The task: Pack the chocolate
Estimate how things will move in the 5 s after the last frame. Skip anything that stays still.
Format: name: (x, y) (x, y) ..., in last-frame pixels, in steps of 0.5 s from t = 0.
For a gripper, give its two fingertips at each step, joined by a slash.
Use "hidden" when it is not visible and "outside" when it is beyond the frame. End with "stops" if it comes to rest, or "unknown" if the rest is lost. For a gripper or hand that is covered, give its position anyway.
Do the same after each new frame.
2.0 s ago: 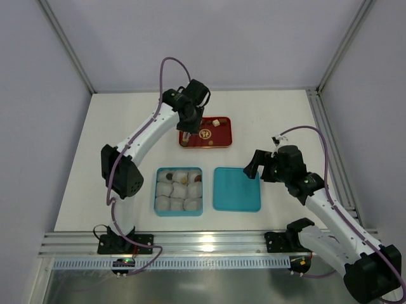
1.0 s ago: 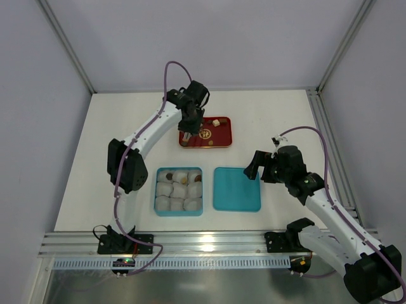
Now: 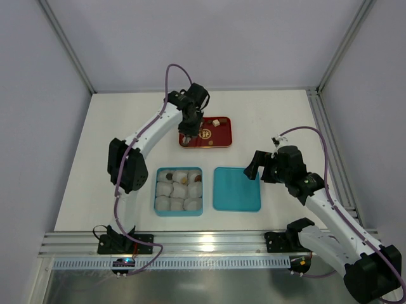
metal tongs: (190, 133) (189, 132) (184, 134) (168, 153) (157, 175) (153, 184) (150, 187) (149, 187) (149, 191) (150, 196) (151, 200)
cream oval chocolate: hidden hidden (192, 127) (181, 143) (172, 161) (168, 170) (166, 171) (163, 172) (164, 177) (165, 184) (166, 188)
robot's left gripper: (189, 137)/(194, 138) (188, 136)/(192, 138) (183, 135)/(188, 136) (162, 156)/(168, 157) (149, 183)/(154, 184) (145, 192)/(151, 193) (143, 194)/(148, 194) (142, 194)/(147, 194) (142, 198)/(147, 198) (143, 204)/(148, 205) (143, 207)/(148, 207)

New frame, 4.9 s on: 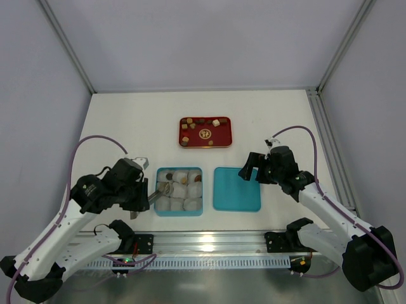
metal tongs: (151, 199) (151, 200) (151, 200) (152, 200) (152, 195) (153, 186) (167, 161) (180, 138) (183, 132) stops
robot's left gripper: (143, 206)/(148, 207) (143, 207)/(149, 208) (143, 207)/(149, 208) (143, 207)/(149, 208) (143, 204)/(149, 205) (146, 194)/(152, 194) (154, 174)/(161, 175) (175, 145)/(182, 146) (178, 139)/(185, 141) stops

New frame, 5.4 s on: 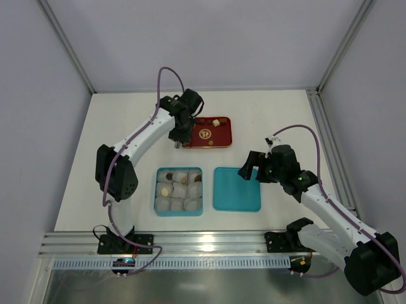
metal tongs: (182, 134) (182, 135) (183, 132) (182, 130) (178, 141) (169, 169) (165, 189) (164, 193) (164, 195) (164, 193) (173, 173)
red chocolate: hidden hidden hidden hidden (186, 134) (182, 160) (180, 179) (179, 185) (178, 187) (179, 190) (179, 193)
robot's left gripper: (178, 142)/(184, 143) (179, 143)/(184, 144) (180, 139)/(185, 140) (179, 137)/(184, 139) (169, 143)/(174, 145) (162, 175)/(167, 176) (157, 193)/(162, 195) (157, 201)/(162, 203) (155, 201)/(161, 203) (154, 201)/(162, 203) (162, 181)/(169, 182)

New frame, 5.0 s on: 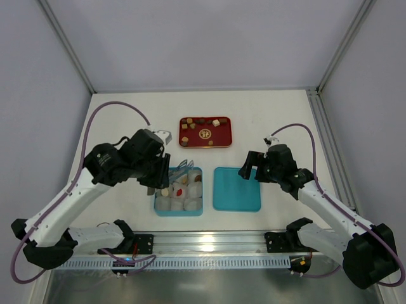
metal tongs: (171, 177) (188, 145) (199, 124) (196, 122) (197, 123) (198, 123) (198, 123) (198, 123) (197, 122) (191, 129) (182, 143)
dark square chocolate: (202, 121) hidden hidden hidden hidden hidden hidden hidden hidden hidden (192, 134)
robot's left gripper: (161, 183)/(168, 184) (184, 142)/(191, 144) (195, 129)/(201, 131) (192, 127)/(198, 129) (193, 128)/(199, 130) (194, 129)/(200, 130) (195, 129)/(200, 131) (196, 129)/(200, 131) (195, 127)/(200, 128) (189, 132)/(194, 133) (175, 150)/(180, 150)

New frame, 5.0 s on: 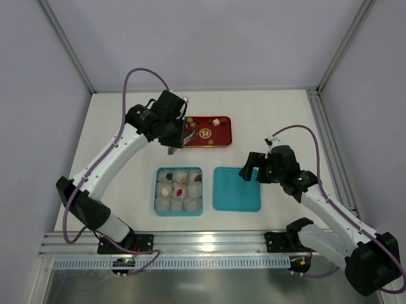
metal tongs: (183, 140) (170, 173) (170, 193) (172, 195) (173, 194) (173, 192) (178, 176) (191, 141) (197, 125) (200, 124) (205, 122)
dark square chocolate: (193, 131) (189, 164) (191, 187) (193, 191) (194, 192) (196, 194) stops
robot's left gripper: (177, 145)/(182, 146) (162, 179)/(167, 179) (160, 201)/(165, 202) (164, 201)/(169, 202) (164, 200)/(169, 201) (163, 200)/(170, 202) (166, 186)/(172, 187) (184, 143)/(190, 144) (191, 132)/(197, 133) (197, 130)/(203, 131) (203, 129)/(209, 130)

